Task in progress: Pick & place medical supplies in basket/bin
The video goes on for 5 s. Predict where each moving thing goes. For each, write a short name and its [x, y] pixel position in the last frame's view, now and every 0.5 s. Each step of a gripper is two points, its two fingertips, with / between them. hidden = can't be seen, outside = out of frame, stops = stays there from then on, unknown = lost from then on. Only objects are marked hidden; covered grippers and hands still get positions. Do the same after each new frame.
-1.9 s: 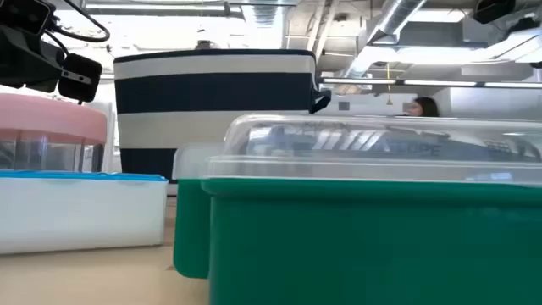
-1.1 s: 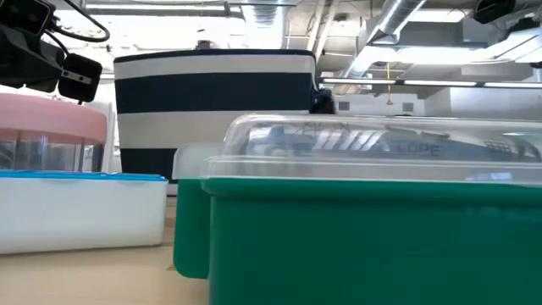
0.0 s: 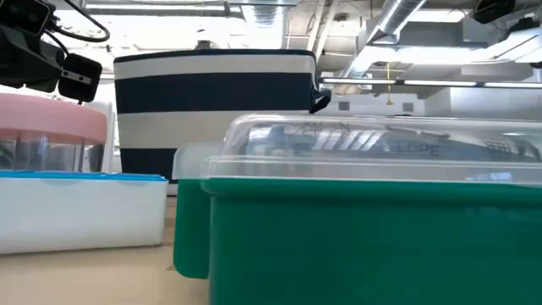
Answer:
robot's left gripper: [56, 70]/[56, 70] [62, 65]/[62, 65] [49, 25]/[49, 25] outside outside outside outside [152, 6]/outside [151, 9]/outside [151, 15]/[146, 4] [150, 16]/[146, 5]
robot's right gripper: outside outside outside outside outside outside outside outside [401, 99]/[388, 104] [429, 168]/[407, 165] [385, 148]/[367, 144]

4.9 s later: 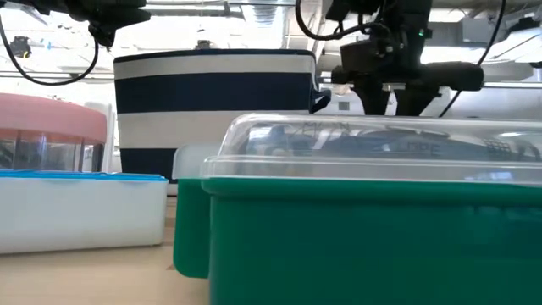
robot's right gripper: [386, 145]/[367, 140] [382, 169]/[366, 166] [366, 172]/[353, 169] [359, 161]/[345, 158] [357, 161]/[345, 158] [358, 164]/[343, 160] [382, 173]/[357, 168] [375, 184]/[352, 178] [381, 189]/[355, 182] [369, 190]/[350, 182] [371, 199]/[352, 194]

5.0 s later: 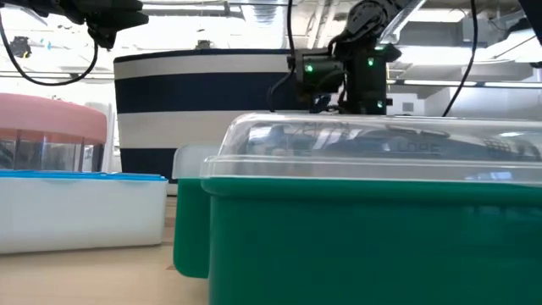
orange pill bottle with white cap: hidden hidden hidden [352, 100] [322, 29] [282, 6] [253, 47] hidden hidden hidden hidden
robot's right gripper: [371, 199]/[352, 194] [373, 205]/[362, 202] [356, 181]/[344, 178] [342, 104]/[330, 104] [302, 22]/[298, 19] outside [241, 45]/[243, 46] [244, 122]/[245, 122] [259, 161]/[261, 163] [260, 170]/[260, 169] [257, 170]/[258, 168]

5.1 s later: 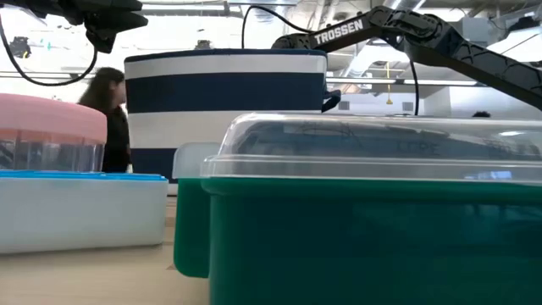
robot's left gripper: [148, 21]/[143, 9] [148, 21]/[143, 9] [148, 21]/[143, 9] [148, 21]/[143, 8] [145, 17]/[137, 2] [166, 17]/[158, 0] [168, 16]/[160, 0] [167, 20]/[159, 4] stops
robot's right gripper: [255, 170]/[256, 168] [263, 163]/[262, 158] [269, 119]/[268, 113] [277, 48]/[281, 47] [288, 9]/[290, 23] outside outside outside/[356, 17] outside/[389, 9] [420, 56]/[411, 75] [406, 120]/[406, 126]

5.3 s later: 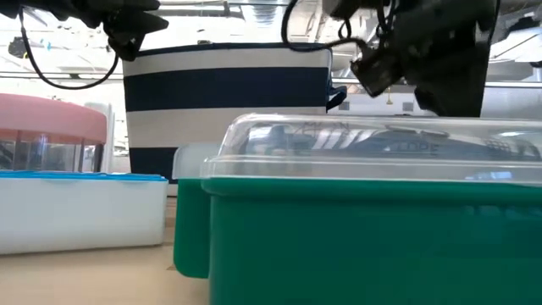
white gauze roll: hidden hidden hidden hidden hidden hidden hidden [386, 62] [329, 12] hidden hidden
robot's left gripper: [167, 22]/[159, 6] [166, 30]/[159, 15] [167, 28]/[160, 13] [166, 30]/[159, 15] [166, 30]/[159, 16] [166, 30]/[159, 16] [166, 39]/[160, 26] [164, 44]/[158, 31] [164, 30]/[157, 15] [166, 23]/[159, 8] [168, 27]/[162, 12]
robot's right gripper: [452, 149]/[452, 155] [465, 156]/[455, 162] [494, 207]/[469, 202] [452, 210]/[435, 204] [441, 246]/[432, 234] [416, 224]/[417, 222] [405, 152]/[404, 153] [347, 77]/[348, 78] [287, 12]/[289, 15] [249, 92]/[251, 94] [247, 148]/[249, 149]

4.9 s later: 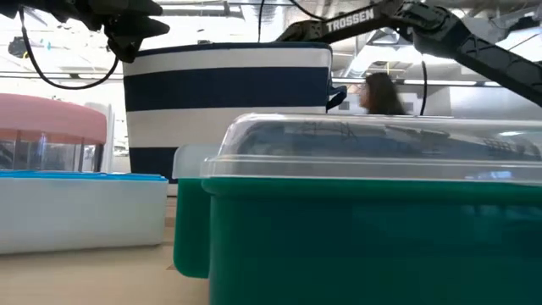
robot's left gripper: [168, 26]/[162, 11] [169, 27]/[163, 12] [169, 27]/[163, 13] [168, 29]/[162, 15] [139, 59]/[132, 41] [118, 63]/[113, 47] outside [96, 23]/[94, 6] [11, 94]/[7, 84] [24, 105]/[21, 98] [34, 108]/[32, 103]
robot's right gripper: [248, 142]/[250, 143] [253, 165]/[255, 166] [247, 165]/[254, 165] [249, 163]/[258, 163] [259, 138]/[266, 140] [264, 89]/[271, 95] [270, 48]/[274, 56] [278, 47]/[279, 55] [266, 27]/[267, 36] stops

